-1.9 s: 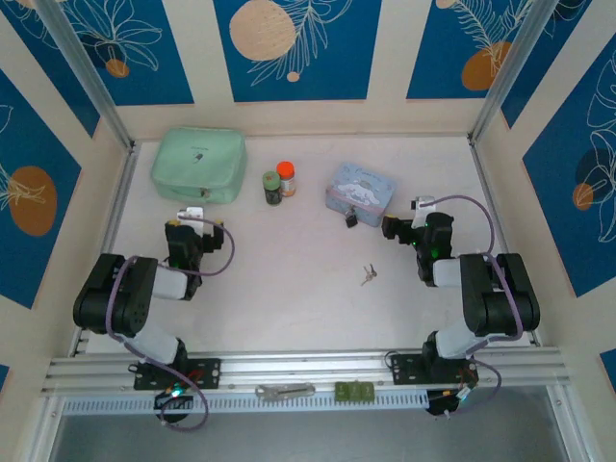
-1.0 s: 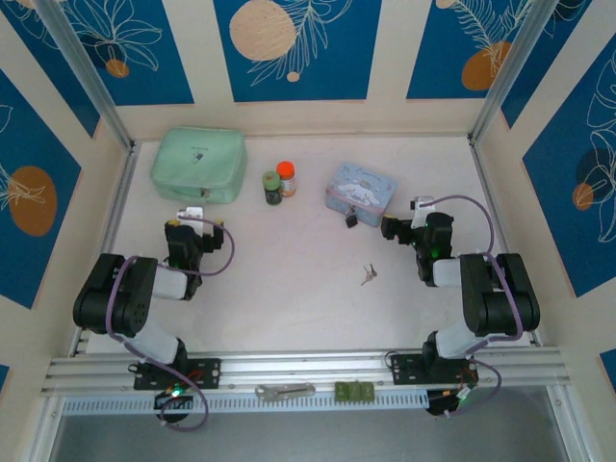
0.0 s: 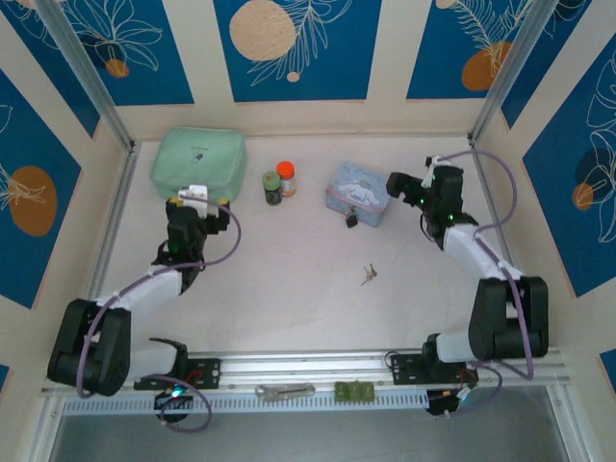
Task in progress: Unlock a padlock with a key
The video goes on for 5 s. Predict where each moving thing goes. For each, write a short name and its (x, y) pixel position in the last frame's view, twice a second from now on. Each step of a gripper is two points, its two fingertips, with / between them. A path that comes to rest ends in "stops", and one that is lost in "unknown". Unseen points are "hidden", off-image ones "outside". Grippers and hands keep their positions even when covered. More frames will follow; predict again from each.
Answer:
light blue tin box: (361, 193) (358, 193) (352, 196) (329, 208) (307, 219) (294, 226) stops
small black padlock: (351, 219) (350, 219) (346, 222) (331, 233) (316, 244) (307, 251) (307, 251) (307, 251) (307, 251) hidden hidden
silver keys on a ring: (370, 274) (370, 274) (370, 274) (370, 274) (370, 274) (370, 274) (370, 274) (371, 276) (365, 267) (352, 248) (342, 236)
left gripper: (173, 199)/(225, 201) (203, 217)/(242, 220) (226, 231)/(256, 234) (227, 228)/(258, 231) (228, 226)/(259, 227) (236, 226)/(267, 228) (254, 230)/(284, 234) (261, 230)/(290, 234) (263, 229)/(290, 232) (282, 237)/(312, 239) (308, 233)/(339, 237)
right gripper: (393, 182)/(427, 180) (380, 190)/(408, 183) (367, 198)/(386, 186) (346, 206)/(360, 190) (326, 214)/(334, 195) (323, 229)/(335, 214) (347, 257)/(375, 255) (364, 272)/(382, 274) (365, 264)/(369, 266) (356, 246)/(357, 249) (345, 234)/(346, 238)

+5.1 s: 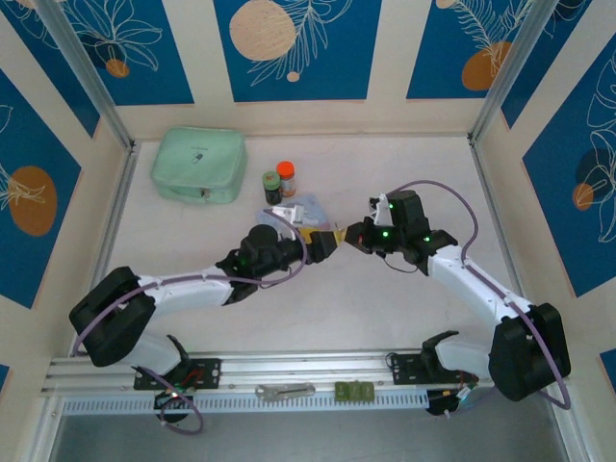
silver keys on a ring: (340, 234) hidden hidden (336, 236) (335, 234) (337, 232) (333, 230) (339, 229) (350, 232) (353, 242) (353, 244)
left gripper: (313, 230)/(343, 234) (321, 224)/(344, 230) (336, 227)/(340, 231) (335, 223)/(337, 226) (335, 219)/(337, 223) (337, 215)/(338, 220) (333, 214)/(335, 219) (311, 220)/(329, 223) (288, 235)/(314, 238) (293, 252)/(315, 256) (301, 249)/(321, 252)
right gripper: (343, 233)/(344, 237) (340, 234)/(341, 238) (337, 234)/(338, 238) (340, 221)/(342, 228) (344, 217)/(345, 221) (336, 226)/(338, 231) (333, 227)/(335, 231) (341, 226)/(342, 230) (350, 229)/(351, 233) (352, 237)/(353, 240) (353, 239)/(354, 243)

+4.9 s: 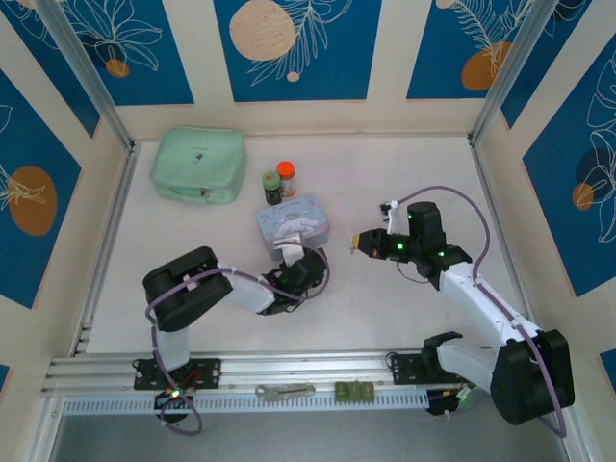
light blue tin box: (294, 226) (294, 222) (296, 222) (297, 223) (298, 227) (298, 229) (298, 228) (299, 227) (299, 227) (302, 230) (310, 220)
silver keys on a ring: (353, 244) (354, 244) (351, 251) (344, 265) (342, 265) (341, 264) (343, 263) (346, 262) (347, 261) (350, 263) (348, 269)
left gripper: (300, 250)/(321, 253) (305, 245)/(321, 245) (309, 245)/(316, 248) (311, 248)/(317, 252) (307, 254)/(313, 258) (300, 254)/(310, 260) (296, 253)/(310, 257) (297, 251)/(316, 255) (307, 252)/(314, 256) (321, 257)/(326, 262) (330, 244)/(335, 249)
right gripper: (353, 240)/(354, 244) (353, 239)/(354, 243) (351, 246)/(352, 250) (345, 261)/(345, 265) (341, 262)/(342, 265) (342, 261)/(342, 264) (344, 259)/(344, 263) (346, 258)/(347, 262) (347, 256)/(348, 260) (352, 260)/(352, 264) (349, 267)/(350, 270)

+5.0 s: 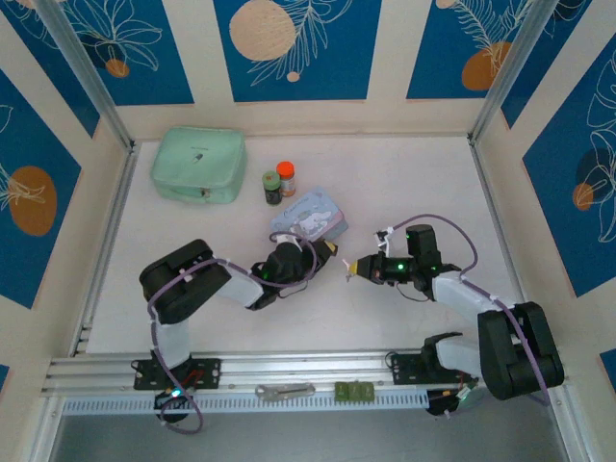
light blue tin box: (310, 220) (320, 218) (323, 219) stops
silver keys on a ring: (348, 269) (347, 268) (346, 266) (345, 263) (344, 262) (346, 262) (345, 261) (343, 260) (342, 258) stops
right gripper: (349, 267)/(350, 270) (348, 265)/(349, 269) (347, 263)/(348, 267) (346, 261)/(347, 265) (345, 260)/(346, 264) (346, 259)/(347, 263) (346, 258)/(346, 262) (344, 257)/(345, 261) (343, 254)/(344, 258) (343, 252)/(344, 255) (344, 249)/(344, 253)

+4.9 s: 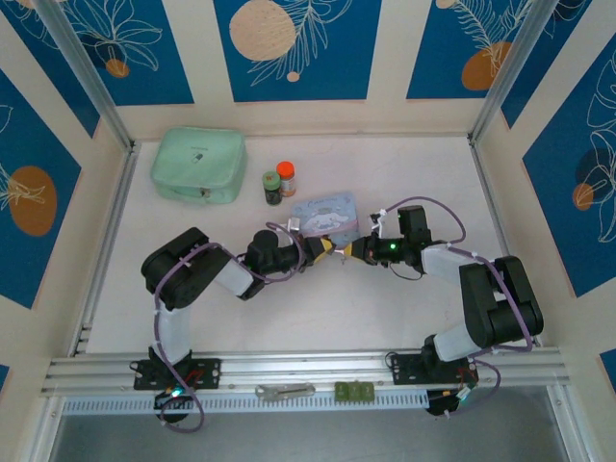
light blue tin box: (324, 220) (328, 222) (330, 223) (326, 220) (322, 217) (321, 216) (321, 215) (321, 214) (320, 213) stops
small black padlock: (330, 248) (333, 249) (336, 250) (334, 247) (332, 245) (333, 243) (333, 241) (333, 240) (333, 240) stops
silver keys on a ring: (342, 254) (342, 252) (344, 251) (349, 252) (353, 252) (350, 247) (346, 242) (344, 242) (342, 242) stops
left gripper: (331, 244)/(328, 252) (334, 245)/(331, 253) (336, 246)/(333, 254) (334, 243)/(331, 251) (332, 240)/(330, 248) (333, 239)/(330, 246) (333, 237)/(330, 244) (334, 237)/(330, 245) (333, 236)/(330, 244) (330, 236)/(327, 244) (331, 232)/(328, 240)
right gripper: (344, 249)/(345, 253) (343, 247)/(344, 250) (344, 245)/(345, 249) (351, 247)/(351, 251) (356, 248)/(355, 252) (354, 242)/(353, 246) (352, 236)/(351, 240) (348, 237)/(347, 240) (345, 236)/(344, 240) (342, 237)/(342, 241) (344, 232)/(343, 236)

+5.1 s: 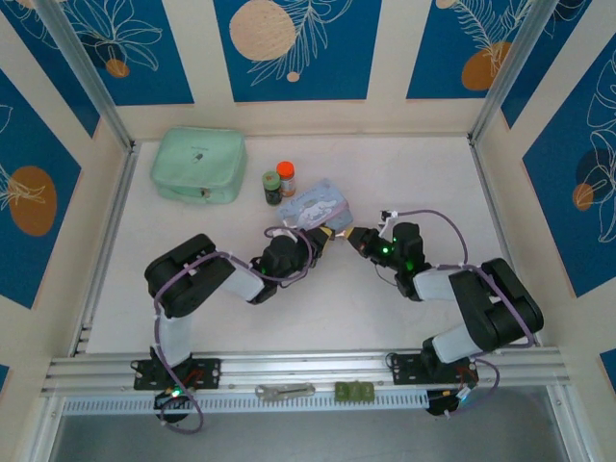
light blue tin box: (316, 210) (319, 211) (322, 211) (323, 214) (322, 218) stops
small black padlock: (331, 235) (333, 237) (334, 239) (334, 243) (331, 247) (329, 252) stops
silver keys on a ring: (341, 236) (336, 246) (331, 256) (334, 257) (342, 252) (350, 247) (342, 238) (338, 232) (337, 228) (335, 227) (329, 228)
left gripper: (331, 231)/(328, 239) (333, 233)/(330, 240) (335, 234)/(332, 242) (334, 237)/(333, 244) (330, 240)/(334, 247) (326, 243)/(334, 250) (319, 231)/(329, 238) (321, 225)/(330, 231) (331, 224)/(335, 228) (330, 224)/(333, 227) (323, 224)/(325, 228)
right gripper: (345, 231)/(344, 235) (338, 239)/(337, 243) (331, 247)/(330, 251) (334, 248)/(333, 252) (344, 244)/(343, 248) (353, 240)/(353, 244) (346, 231)/(346, 235) (341, 226)/(341, 229) (339, 223)/(339, 227) (342, 220)/(342, 225) (349, 224)/(350, 229)

